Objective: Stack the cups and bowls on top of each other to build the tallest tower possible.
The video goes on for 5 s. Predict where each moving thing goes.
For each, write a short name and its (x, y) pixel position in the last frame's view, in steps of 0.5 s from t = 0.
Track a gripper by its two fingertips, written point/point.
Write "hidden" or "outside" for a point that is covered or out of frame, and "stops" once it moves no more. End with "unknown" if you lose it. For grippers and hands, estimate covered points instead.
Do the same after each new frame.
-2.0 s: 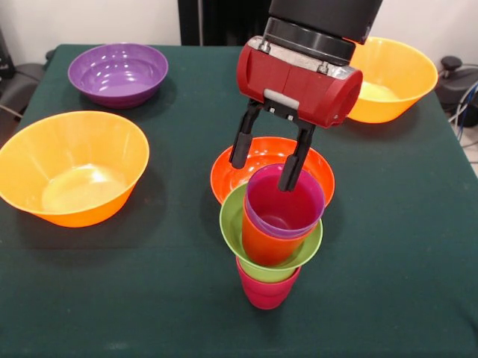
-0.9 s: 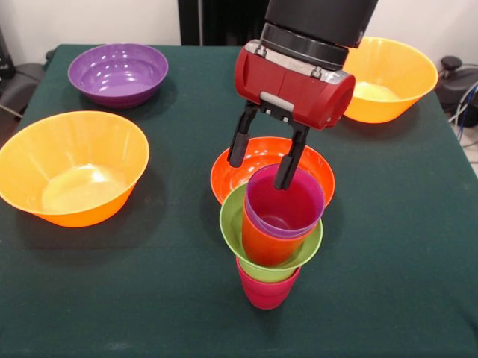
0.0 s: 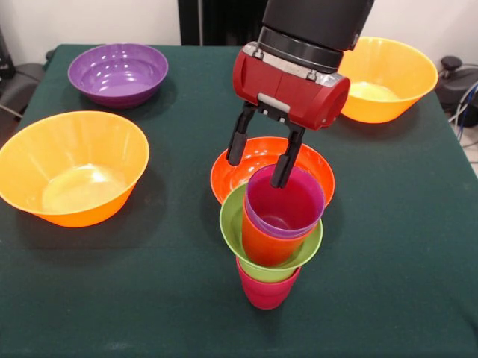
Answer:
purple cup: (283, 208) (283, 207) (285, 201) stops
orange cup: (278, 221) (278, 220) (279, 214) stops
gripper: (273, 184)/(241, 166) (272, 183)/(240, 165) (268, 179)/(237, 162) (264, 176)/(235, 158) (266, 172)/(237, 155) (274, 134)/(243, 116) (280, 115)/(246, 98) (284, 120)/(251, 103) (268, 129)/(235, 112) (271, 153)/(238, 134) (272, 167)/(238, 149)

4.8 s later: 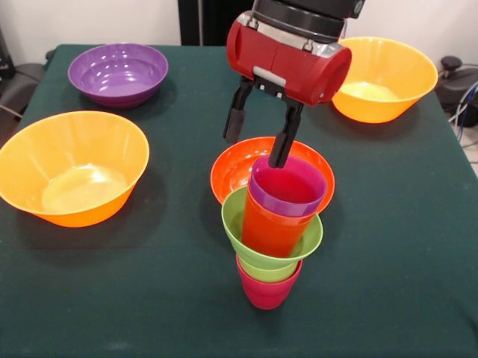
purple cup: (284, 198) (284, 198) (284, 198) (284, 198) (279, 200) (261, 203) (246, 201) (246, 192) (286, 189) (292, 188) (287, 186)
orange cup: (278, 212) (278, 212) (278, 212) (278, 212) (274, 213) (259, 217) (246, 215) (246, 205) (279, 202) (284, 202) (279, 201)
green bowl: (271, 226) (271, 226) (271, 226) (271, 226) (268, 227) (255, 230) (244, 230) (245, 225) (264, 222) stops
green cup: (269, 262) (269, 262) (269, 262) (269, 262) (267, 262) (259, 263) (253, 261) (253, 256) (263, 256) stops
pink cup: (268, 276) (268, 276) (268, 276) (268, 276) (267, 276) (261, 276) (257, 274) (257, 269) (264, 270) stops
gripper: (272, 164)/(238, 146) (272, 176)/(239, 157) (271, 192)/(239, 173) (268, 196)/(237, 177) (263, 197)/(232, 178) (233, 203)/(202, 183) (224, 205)/(193, 185) (239, 188)/(208, 168) (252, 164)/(221, 144) (253, 154)/(220, 133) (254, 150)/(220, 129)

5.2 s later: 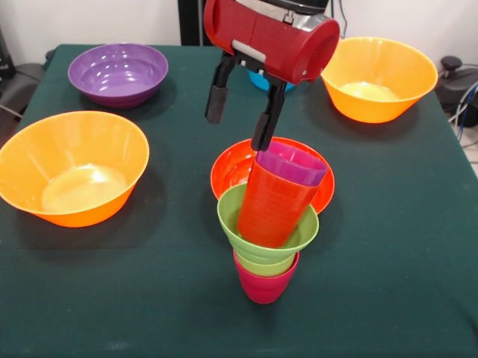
gripper: (254, 146)/(220, 125) (261, 143)/(227, 123) (269, 140)/(235, 121) (278, 143)/(246, 124) (287, 146)/(255, 127) (295, 147)/(263, 128) (299, 147)/(267, 129) (299, 148)/(267, 130) (299, 149)/(267, 131) (297, 155)/(266, 137) (293, 168)/(264, 150)

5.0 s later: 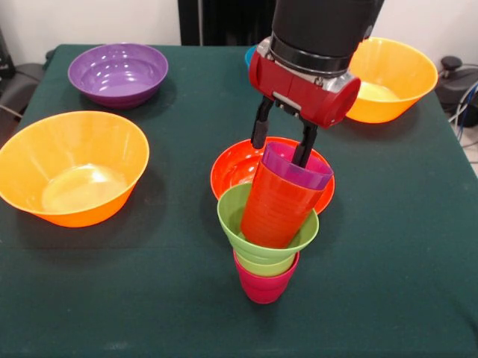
purple cup: (289, 187) (289, 187) (289, 187) (289, 187) (289, 187) (289, 187) (289, 187) (289, 187) (296, 193) (296, 200) (295, 202)
orange cup: (281, 201) (281, 201) (281, 201) (281, 201) (281, 201) (281, 201) (281, 201) (281, 201) (286, 205) (286, 209) (286, 210)
gripper: (293, 169)/(264, 151) (292, 171)/(263, 153) (293, 169)/(264, 151) (292, 170)/(264, 152) (293, 180)/(264, 162) (292, 187)/(262, 168) (291, 187)/(262, 168) (290, 188)/(260, 169) (289, 195)/(257, 175) (270, 198)/(238, 177) (268, 198)/(236, 178)

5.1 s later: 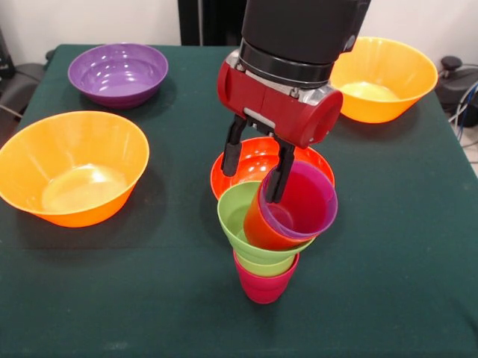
purple cup: (295, 202) (296, 202) (295, 200) (294, 200) (294, 200) (294, 200) (294, 200) (294, 200) (293, 200) (289, 199) (278, 209)
orange cup: (286, 210) (287, 210) (286, 209) (285, 209) (285, 209) (285, 209) (285, 209) (285, 209) (284, 209) (282, 209) (276, 219)
green bowl: (267, 222) (267, 222) (267, 222) (267, 222) (267, 222) (267, 222) (267, 222) (267, 222) (267, 222) (268, 222) (278, 227)
green cup: (265, 257) (265, 257) (265, 257) (265, 257) (265, 257) (265, 257) (265, 257) (265, 257) (265, 257) (266, 257) (276, 263)
pink cup: (265, 270) (265, 270) (265, 270) (265, 270) (265, 270) (265, 270) (265, 270) (265, 270) (265, 270) (266, 271) (275, 277)
gripper: (268, 198)/(235, 178) (268, 198)/(236, 178) (267, 195)/(235, 174) (267, 194)/(235, 174) (267, 194)/(235, 174) (267, 194)/(236, 174) (267, 194)/(235, 173) (266, 194)/(234, 173) (266, 194)/(234, 173) (258, 189)/(241, 178) (250, 184)/(250, 184)

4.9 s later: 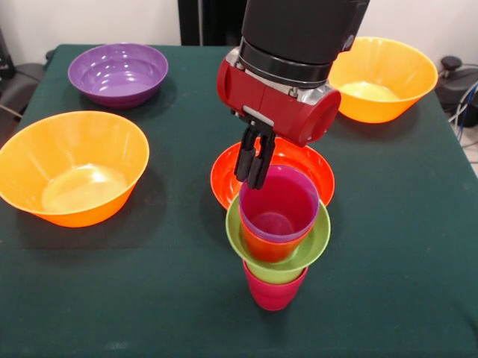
purple cup: (278, 209) (278, 210) (278, 209) (280, 201) (286, 182) (292, 163) (301, 153) (307, 152) (306, 154) (306, 162) (306, 186)
gripper: (250, 184)/(250, 184) (249, 185)/(249, 185) (249, 185)/(249, 185) (251, 180)/(251, 180) (261, 151)/(261, 151) (266, 125)/(266, 125) (275, 109)/(275, 109) (282, 112)/(282, 112) (282, 115)/(282, 115) (281, 120)/(281, 120) (278, 146)/(278, 146)

